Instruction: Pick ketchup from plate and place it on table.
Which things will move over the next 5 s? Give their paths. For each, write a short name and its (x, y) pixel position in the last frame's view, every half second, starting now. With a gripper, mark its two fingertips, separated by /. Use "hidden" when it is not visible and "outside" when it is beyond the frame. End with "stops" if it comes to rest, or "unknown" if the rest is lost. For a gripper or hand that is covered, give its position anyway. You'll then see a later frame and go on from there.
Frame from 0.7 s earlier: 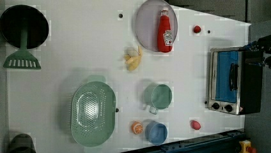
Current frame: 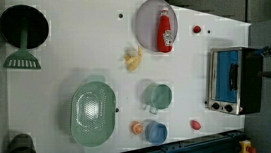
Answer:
red ketchup bottle: (165, 32) (165, 32) (165, 32) (165, 32) (164, 28) (165, 27) (169, 28) (188, 25) (223, 26) (227, 47) (196, 70)
robot gripper: (254, 54)/(258, 74) (225, 49)/(232, 63) (196, 44)/(207, 53) (167, 39)/(181, 42) (159, 37)/(173, 39) (156, 36)/(171, 37) (161, 37)/(175, 37) (179, 34)/(193, 34) (211, 35)/(225, 34) (215, 56)/(230, 56) (186, 77)/(200, 77)

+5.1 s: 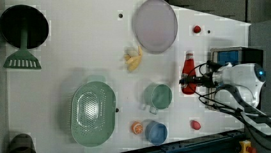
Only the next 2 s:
red ketchup bottle: (189, 75) (182, 77) (178, 78) stops
robot gripper: (180, 82)/(194, 82) (181, 73)/(194, 77) (193, 57)/(205, 66) (221, 39)/(233, 53) (236, 34)/(247, 50)

